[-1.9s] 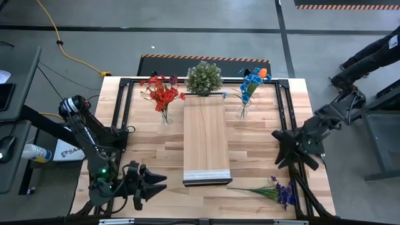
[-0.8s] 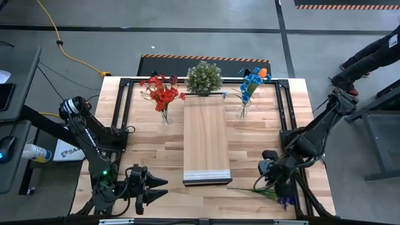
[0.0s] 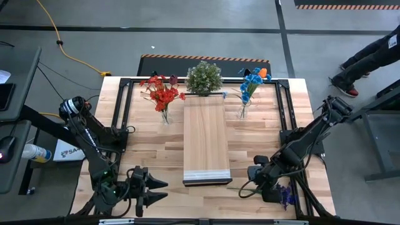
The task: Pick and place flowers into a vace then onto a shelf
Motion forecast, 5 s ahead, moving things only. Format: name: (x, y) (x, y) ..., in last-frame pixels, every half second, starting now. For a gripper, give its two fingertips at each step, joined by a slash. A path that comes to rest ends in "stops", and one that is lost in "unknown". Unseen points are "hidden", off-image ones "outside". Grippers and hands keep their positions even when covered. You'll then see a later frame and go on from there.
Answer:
robot's right gripper: (257, 190)/(256, 187) (257, 190)/(256, 187) (257, 193)/(255, 184) (256, 194)/(254, 186) (255, 194)/(254, 186) (253, 195)/(252, 186) (254, 194)/(254, 185) (255, 193)/(255, 186) (257, 189)/(257, 188) (259, 187)/(259, 187) (263, 179)/(263, 179)

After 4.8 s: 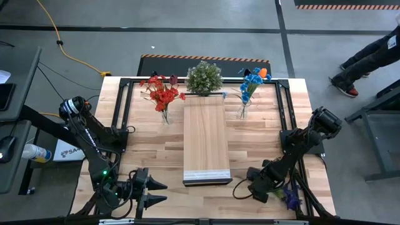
purple flower bouquet: (276, 192) (275, 179) (267, 172) (261, 162) (250, 148) (239, 138) (235, 126) (232, 119) (228, 117) stops
robot's left gripper: (167, 188)/(166, 199) (167, 188)/(166, 199) (167, 183)/(167, 193) (167, 177)/(167, 186) (166, 175)/(167, 185) (162, 170)/(163, 184) (162, 157)/(164, 169) (166, 159)/(167, 171) (178, 158)/(178, 169) (189, 155)/(190, 164) (197, 157)/(199, 163)
robot's right gripper: (261, 185)/(261, 185) (262, 173)/(262, 173) (258, 164)/(258, 164) (251, 156)/(251, 156) (240, 146)/(240, 145) (225, 143)/(225, 143) (217, 140)/(217, 139) (220, 129)/(220, 129) (209, 134)/(209, 134) stops

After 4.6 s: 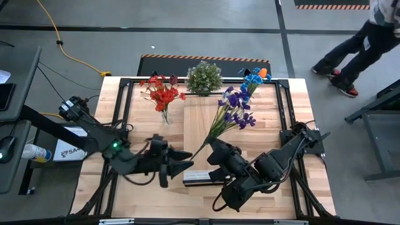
purple flower bouquet: (229, 117) (228, 117) (227, 118) (226, 118) (222, 114) (217, 110) (212, 103) (207, 92) (204, 84) (210, 84) (219, 83)
robot's left gripper: (192, 155)/(193, 163) (197, 157)/(199, 164) (196, 154)/(198, 160) (196, 156)/(198, 160) (197, 158)/(197, 158) (197, 152)/(197, 152) (194, 141)/(195, 141) (192, 132)/(192, 133) (192, 129)/(192, 130) (192, 130)/(193, 130) (202, 124)/(202, 125)
robot's right gripper: (210, 135)/(210, 135) (209, 136)/(209, 136) (209, 137)/(209, 137) (207, 139)/(207, 139) (206, 140)/(206, 140) (207, 140)/(205, 140) (212, 141)/(211, 140) (229, 127)/(230, 125) (248, 108)/(250, 105) (247, 119)/(247, 115) (240, 125)/(239, 117)

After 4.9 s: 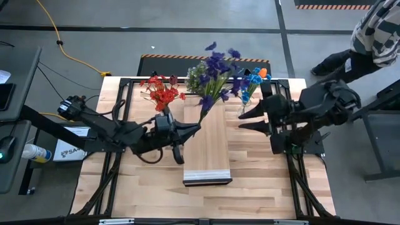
purple flower bouquet: (217, 83) (224, 84) (223, 84) (221, 85) (221, 86) (222, 92) (222, 96) (231, 88) (266, 70) (310, 51) (322, 47)
robot's left gripper: (200, 125)/(200, 126) (204, 122)/(204, 123) (207, 126)/(207, 128) (207, 127)/(207, 128) (208, 128)/(208, 129) (208, 128)/(208, 129) (208, 126)/(209, 131) (208, 124)/(210, 137) stops
robot's right gripper: (241, 126)/(240, 119) (233, 126)/(231, 114) (222, 126)/(219, 114) (209, 129)/(205, 117) (209, 126)/(205, 116) (207, 121)/(207, 121) (207, 119)/(207, 119) (215, 111)/(215, 111) (248, 91)/(248, 91) (279, 74)/(279, 74) (291, 70)/(291, 70)

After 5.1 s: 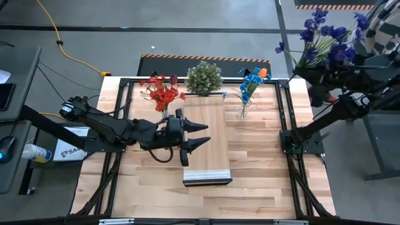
purple flower bouquet: (324, 46) (337, 42) (325, 56) (308, 73) (296, 81) (287, 87) (285, 89) (280, 88) (273, 88) (269, 89) (267, 91)
robot's left gripper: (208, 126)/(210, 137) (206, 132)/(209, 141) (203, 134)/(206, 142) (199, 134)/(203, 141) (189, 139)/(194, 145) (185, 138)/(191, 145) stops
robot's right gripper: (293, 71)/(293, 70) (300, 67)/(300, 67) (298, 76)/(298, 76) (282, 88)/(282, 88) (273, 90)/(273, 90) (267, 94)/(268, 94) (267, 95)/(267, 95) (263, 93)/(263, 93) (258, 91)/(258, 91) (254, 92)/(254, 92) (253, 93)/(253, 93)

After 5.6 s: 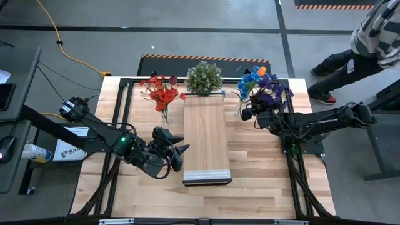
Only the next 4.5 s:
purple flower bouquet: (264, 93) (262, 97) (260, 100) (258, 102) (260, 99) (263, 98) (263, 97) (263, 96) (262, 93) (262, 90)
robot's right gripper: (250, 96)/(252, 96) (247, 99)/(250, 97) (245, 101)/(248, 100) (243, 104)/(247, 102) (243, 107)/(250, 101) (247, 109)/(255, 102) (246, 109)/(254, 102) (247, 108)/(255, 101) (248, 105)/(256, 98) (251, 102)/(259, 94)

